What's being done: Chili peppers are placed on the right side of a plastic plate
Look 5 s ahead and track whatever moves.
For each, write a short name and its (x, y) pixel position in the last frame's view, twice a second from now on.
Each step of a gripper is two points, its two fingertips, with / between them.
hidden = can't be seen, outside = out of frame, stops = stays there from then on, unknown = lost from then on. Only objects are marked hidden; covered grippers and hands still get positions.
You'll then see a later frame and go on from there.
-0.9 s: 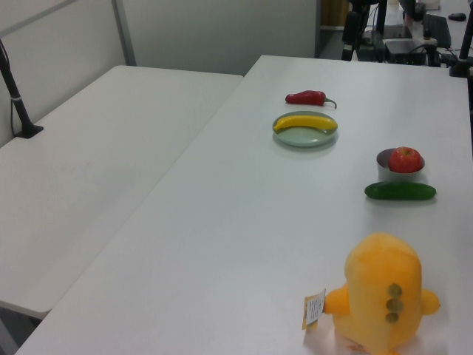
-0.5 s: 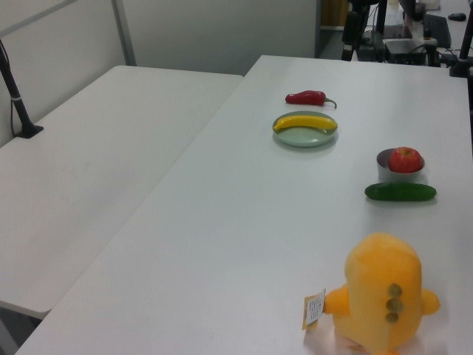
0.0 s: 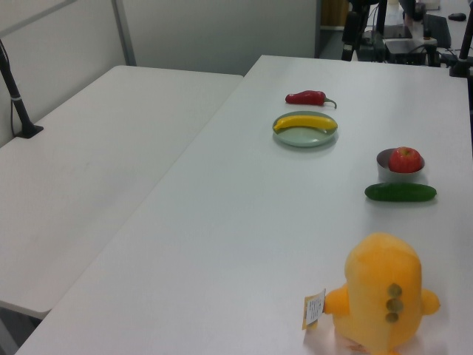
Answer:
red chili pepper: (308, 98) (308, 98) (308, 98) (308, 98) (308, 98) (308, 98) (308, 98) (308, 98) (307, 100) (308, 95) (307, 86)
gripper: (355, 51)/(347, 62) (356, 50)/(348, 60) (360, 44)/(353, 54) (349, 26)/(342, 38) (334, 34)/(326, 47) (324, 62)/(315, 76) (319, 81)/(310, 96) (319, 91)/(312, 106) (316, 97)/(313, 103) (317, 92)/(314, 99) (316, 84)/(313, 90)

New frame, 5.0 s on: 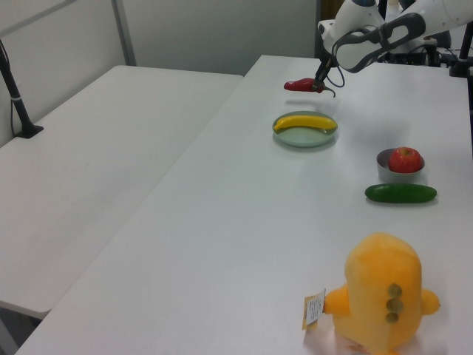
red chili pepper: (307, 86) (313, 82) (325, 86) (324, 102) (320, 107) stops
gripper: (316, 83)/(313, 90) (322, 78)/(319, 84) (334, 81)/(332, 88) (332, 98)/(332, 104) (327, 99)/(327, 107) (328, 88)/(326, 104) (336, 55)/(328, 68) (362, 24)/(348, 35) (368, 36)/(350, 45) (359, 53)/(346, 65) (350, 52)/(341, 65)

